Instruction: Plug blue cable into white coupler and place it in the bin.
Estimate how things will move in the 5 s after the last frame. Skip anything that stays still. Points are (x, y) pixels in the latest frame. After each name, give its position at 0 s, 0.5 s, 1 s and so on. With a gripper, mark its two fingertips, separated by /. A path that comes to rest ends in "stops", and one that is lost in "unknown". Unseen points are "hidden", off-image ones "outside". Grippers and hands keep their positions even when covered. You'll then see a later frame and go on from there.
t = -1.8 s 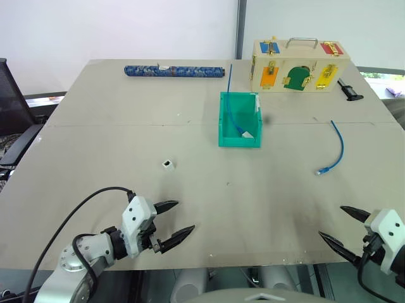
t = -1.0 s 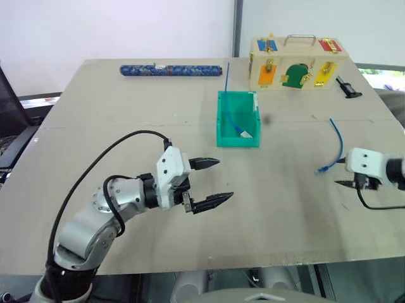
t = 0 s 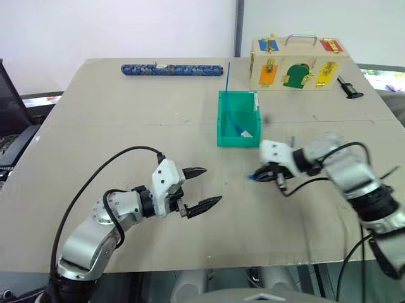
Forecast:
blue network cable: (281, 163) (262, 167) (262, 167) (270, 151) (280, 135) (282, 132) (285, 129) (288, 129) (288, 130) (293, 128) (268, 104)
white coupler: hidden hidden (168, 165) hidden hidden hidden hidden hidden hidden (173, 169) (229, 176)
left gripper: (207, 170)/(222, 196) (205, 174)/(217, 201) (221, 169)/(229, 193) (231, 164)/(236, 176) (238, 154)/(242, 160) (231, 147)/(238, 159) (225, 140)/(234, 158) (201, 142)/(212, 160) (183, 155)/(192, 165) (175, 167)/(182, 172) (230, 173)/(234, 182)
right gripper: (254, 174)/(251, 179) (245, 165)/(246, 194) (288, 174)/(277, 208) (276, 172)/(259, 191) (258, 161)/(244, 164) (255, 155)/(245, 158) (252, 150)/(246, 152) (253, 149)/(248, 151) (254, 150)/(250, 152) (259, 151)/(254, 153) (249, 149)/(247, 155)

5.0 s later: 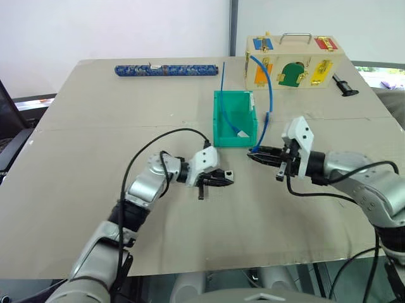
blue network cable: (268, 104) (221, 121) (221, 123) (217, 128) (209, 134) (206, 138) (210, 138) (210, 137) (204, 129) (206, 87) (216, 84)
white coupler: (229, 176) (231, 177) (231, 178) (229, 179) (227, 180) (227, 182) (227, 184) (227, 184) (227, 173) (239, 127) (241, 114)
left gripper: (230, 173)/(234, 182) (232, 174)/(236, 182) (231, 175)/(236, 183) (230, 175)/(234, 183) (228, 177)/(232, 185) (228, 179)/(232, 187) (228, 181)/(232, 188) (228, 181)/(231, 188) (229, 171)/(233, 179) (244, 126)/(250, 132) (232, 108)/(245, 111)
right gripper: (249, 149)/(247, 155) (228, 163)/(226, 170) (228, 165)/(227, 172) (227, 167)/(226, 174) (224, 170)/(223, 176) (223, 173)/(222, 179) (224, 175)/(224, 181) (223, 174)/(222, 182) (251, 153)/(242, 176) (298, 149)/(274, 174) (317, 155)/(287, 175)

